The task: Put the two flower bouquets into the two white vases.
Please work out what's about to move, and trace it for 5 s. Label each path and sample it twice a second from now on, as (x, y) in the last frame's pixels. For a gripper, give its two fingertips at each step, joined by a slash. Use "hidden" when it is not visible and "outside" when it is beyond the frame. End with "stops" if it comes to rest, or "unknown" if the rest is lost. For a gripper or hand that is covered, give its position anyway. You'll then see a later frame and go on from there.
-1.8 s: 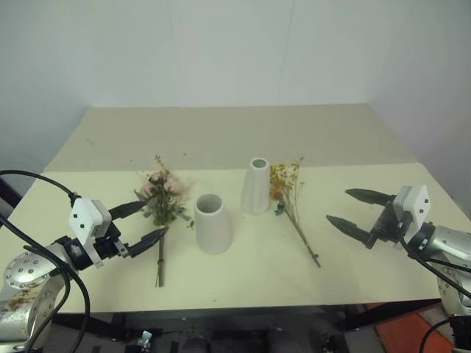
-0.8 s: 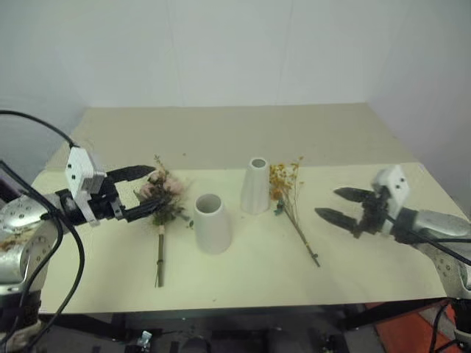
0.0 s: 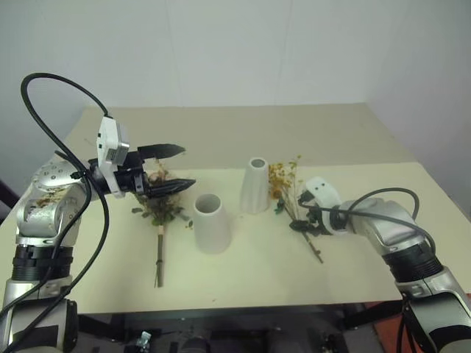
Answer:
yellow flower bouquet: (289, 200) (307, 137) (325, 74) (296, 55) (262, 66) (252, 77) (251, 90) (251, 109) (251, 124) (252, 134) (252, 138)
left gripper: (185, 149)/(197, 181) (180, 147)/(194, 176) (175, 145)/(192, 171) (174, 145)/(192, 170) (174, 146)/(192, 171) (175, 147)/(192, 171) (175, 148)/(192, 172) (176, 148)/(193, 173) (173, 152)/(191, 177) (169, 160)/(188, 183) (156, 185)/(176, 203)
right gripper: (300, 201)/(289, 225) (306, 159)/(298, 172) (312, 116)/(306, 119) (285, 98)/(278, 99) (255, 114)/(249, 115) (246, 123)/(240, 125) (247, 134)/(241, 135) (253, 136)/(242, 142) (266, 139)/(250, 151) (283, 145)/(263, 162) (288, 160)/(275, 187)

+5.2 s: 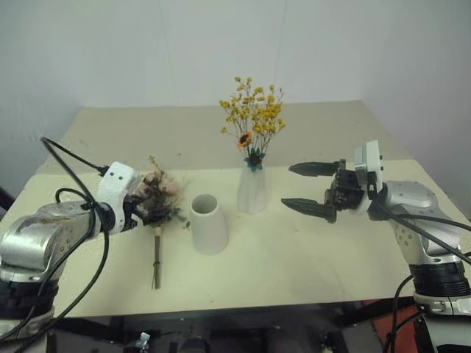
pink rose bouquet: (158, 212) (158, 212) (160, 210) (158, 190) (151, 144) (157, 80) (161, 50) (173, 51) (189, 63) (198, 71) (197, 66)
left gripper: (149, 200)/(169, 214) (147, 218)/(167, 232) (149, 237)/(173, 244) (153, 222)/(160, 224) (147, 187)/(153, 190) (162, 140)/(169, 142) (177, 114)/(183, 116) (191, 117)/(197, 120) (204, 130)/(210, 134) (212, 139)/(217, 143) (211, 136)/(217, 140)
right gripper: (288, 168)/(280, 200) (290, 165)/(283, 196) (289, 163)/(283, 194) (289, 162)/(282, 194) (287, 164)/(281, 195) (286, 168)/(280, 200) (284, 170)/(278, 203) (286, 172)/(281, 206) (289, 175)/(287, 210) stops

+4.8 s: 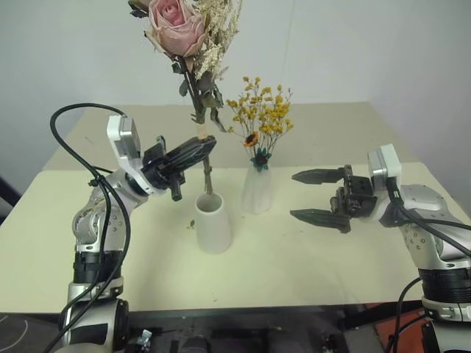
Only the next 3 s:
pink rose bouquet: (197, 66) (197, 65) (202, 74) (205, 88) (209, 101) (212, 128) (210, 143)
left gripper: (211, 136)/(216, 140) (212, 136)/(217, 140) (214, 144)/(219, 148) (215, 156)/(220, 160) (208, 157)/(220, 174) (201, 163)/(215, 189) (197, 173)/(210, 199)

